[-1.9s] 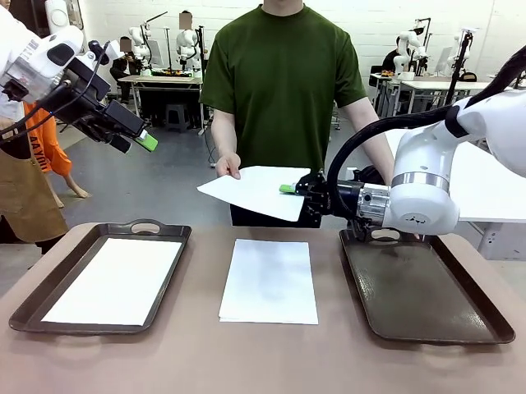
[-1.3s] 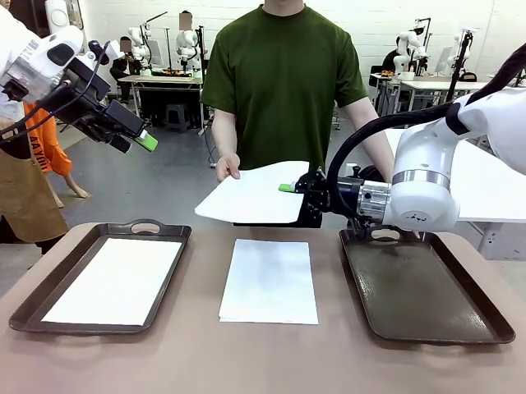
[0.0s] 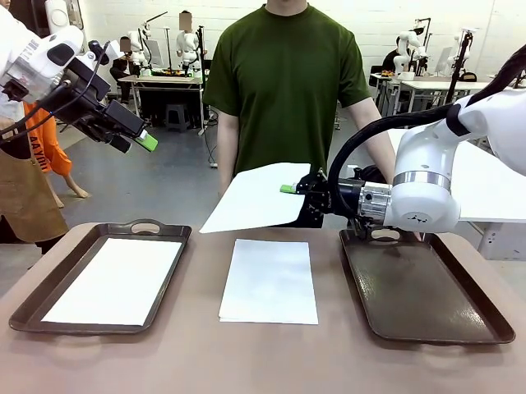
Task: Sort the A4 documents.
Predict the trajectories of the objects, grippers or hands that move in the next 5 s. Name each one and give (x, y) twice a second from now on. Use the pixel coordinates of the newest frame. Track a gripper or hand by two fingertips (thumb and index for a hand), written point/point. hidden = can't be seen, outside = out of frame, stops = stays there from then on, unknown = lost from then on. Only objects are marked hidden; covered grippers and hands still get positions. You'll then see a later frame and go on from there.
white A4 sheet: (261, 197) (312, 199) (354, 213) (376, 235) (390, 255) (405, 267) (407, 271) (411, 273) (411, 277) stops
hand on the right: (403, 223)/(422, 240) (396, 225)/(422, 239) outside outside (401, 216)/(426, 229) (402, 219)/(426, 228) (404, 219)/(429, 229) (406, 215)/(432, 227) (353, 212)/(367, 219) (325, 215)/(332, 221) (323, 217)/(327, 223)
robot's right gripper: (280, 190)/(280, 190) (327, 189)/(327, 189) (372, 197)/(372, 197) (386, 220)/(386, 220) (401, 244)/(401, 244) (418, 257)/(418, 257) (415, 258)/(415, 256) (431, 260)/(423, 250) (450, 261)/(429, 249) (455, 260)/(429, 248) (455, 260)/(429, 248)

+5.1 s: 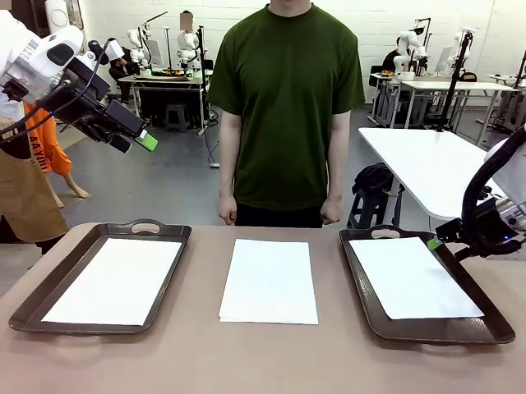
white A4 sheet: (270, 280) (270, 280) (270, 280) (270, 280) (270, 280) (270, 280) (270, 280) (270, 279) (268, 248) (266, 182) (267, 167)
hand on the left: (233, 219)/(228, 223) (234, 219)/(229, 223) (234, 219)/(229, 223) (234, 219)/(229, 223) (235, 218)/(230, 222) (235, 219)/(230, 223) (232, 211)/(227, 216) (240, 224)/(229, 227) (246, 224)/(239, 226) (239, 182)/(249, 190) (236, 165)/(253, 181)
hand on the right: (322, 218)/(326, 223) (322, 218)/(326, 223) (322, 218)/(326, 223) (322, 218)/(326, 223) (323, 218)/(327, 223) (324, 219)/(328, 225) (314, 209)/(315, 218) (297, 212)/(307, 231) (288, 210)/(298, 231) (293, 179)/(279, 191) (307, 165)/(280, 180)
robot's right gripper: (455, 260)/(429, 248) (455, 260)/(429, 248) (456, 226)/(436, 222) (445, 217)/(441, 220) (432, 194)/(429, 199) (434, 188)/(430, 192) stops

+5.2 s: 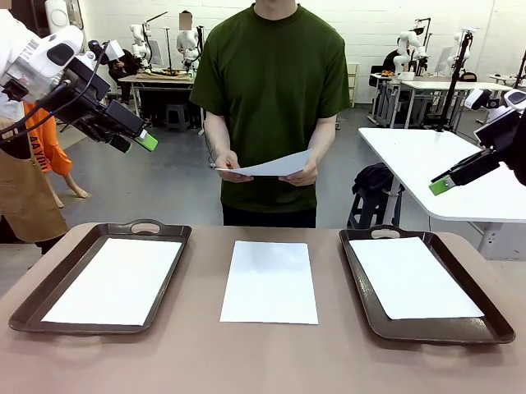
hand on the left: (237, 167)/(252, 179) (242, 161)/(260, 176) (222, 172)/(232, 185) (167, 195)/(160, 209) (135, 208)/(118, 224) (146, 206)/(128, 220) (157, 204)/(138, 218) (154, 204)/(136, 218) (157, 206)/(139, 221) stops
hand on the right: (307, 164)/(279, 178) (312, 162)/(284, 176) (309, 163)/(284, 176) (301, 165)/(283, 178) (295, 163)/(280, 176) (302, 166)/(289, 177) (304, 171)/(295, 177) (296, 170)/(290, 176) (293, 169)/(292, 176) (293, 168)/(295, 177) (293, 168)/(297, 177)
robot's left gripper: (154, 148)/(130, 150) (154, 148)/(130, 150) (154, 148)/(130, 150) (154, 148)/(130, 150) (154, 148)/(130, 150) (154, 148)/(130, 150) (160, 146)/(136, 153) (179, 151)/(157, 169) (196, 154)/(177, 178) (221, 165)/(204, 192) (236, 160)/(224, 191)

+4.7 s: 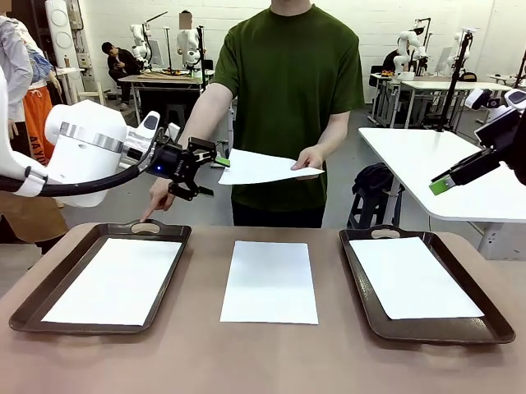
white A4 sheet: (266, 168) (268, 168) (268, 168) (268, 167) (267, 169) (267, 180) (259, 189) (244, 197) (230, 205) (197, 221) (155, 242)
hand on the left: (159, 207)/(141, 222) (159, 205)/(142, 220) (160, 205)/(143, 220) (160, 205)/(143, 220) (161, 204)/(144, 219) (160, 204)/(143, 219) (161, 205)/(143, 220) (161, 206)/(144, 220) (162, 207)/(144, 221) (166, 203)/(149, 218) (174, 199)/(157, 213)
hand on the right: (293, 168)/(296, 177) (293, 168)/(298, 177) (294, 167)/(299, 176) (295, 167)/(299, 176) (295, 168)/(299, 178) (301, 176)/(303, 184) (307, 188)/(309, 195) (313, 203)/(317, 209) (320, 217)/(324, 222) (322, 223)/(327, 227) (322, 223)/(327, 227)
robot's left gripper: (230, 166)/(214, 194) (239, 164)/(228, 195) (254, 157)/(250, 192) (256, 160)/(254, 182) (254, 173)/(253, 177) (253, 175)/(253, 175) (253, 176)/(253, 176) (253, 176)/(253, 176) (241, 189)/(241, 190) (191, 206)/(190, 206) (147, 224)/(147, 224)

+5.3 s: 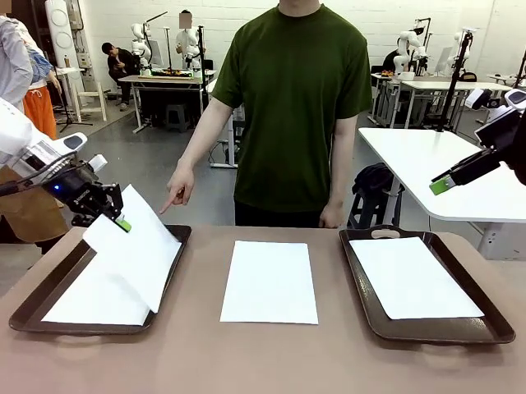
white A4 sheet: (136, 247) (129, 258) (125, 266) (124, 270) (125, 271) stops
hand on the left: (177, 201)/(159, 213) (179, 201)/(163, 214) (181, 201)/(164, 214) (184, 201)/(168, 213) (201, 199)/(189, 209) (217, 197)/(210, 205) (229, 202)/(224, 207) (234, 218)/(230, 221) stops
robot's left gripper: (129, 232)/(129, 232) (123, 249)/(123, 249) (107, 256)/(107, 256) (105, 260)/(105, 260) (108, 254)/(92, 255) (112, 246)/(78, 248) (114, 245)/(76, 248) (114, 245)/(76, 248) (114, 245)/(76, 248) (143, 217)/(110, 211) (133, 220)/(113, 211)

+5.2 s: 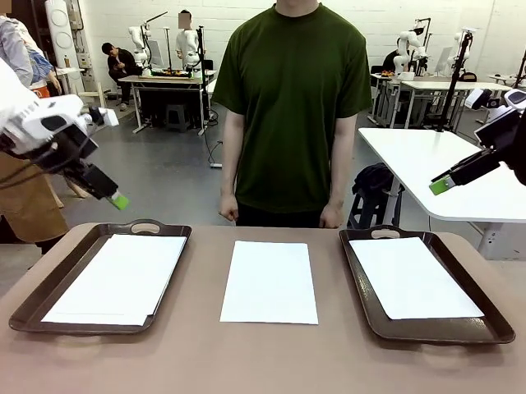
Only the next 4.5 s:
white A4 sheet: (270, 282) (270, 282) (267, 281) (264, 256) (256, 197) (253, 177) (260, 177) (263, 176) (265, 175) (268, 174)
hand on the left: (237, 217)/(232, 220) (234, 212)/(229, 217) (238, 221)/(228, 225) (242, 227)/(228, 231) (225, 184)/(233, 200) (221, 167)/(237, 185) (227, 168)/(242, 183) (231, 168)/(246, 183) (182, 193)/(181, 209) (134, 218)/(118, 236)
hand on the right: (321, 224)/(326, 228) (317, 218)/(320, 224) (296, 215)/(305, 231) (279, 219)/(297, 240) (289, 186)/(284, 204) (288, 175)/(277, 186) (292, 175)/(281, 185) (296, 171)/(281, 186) (293, 169)/(279, 186) (293, 167)/(279, 185)
robot's left gripper: (125, 206)/(106, 197) (144, 189)/(118, 185) (147, 193)/(120, 191) stops

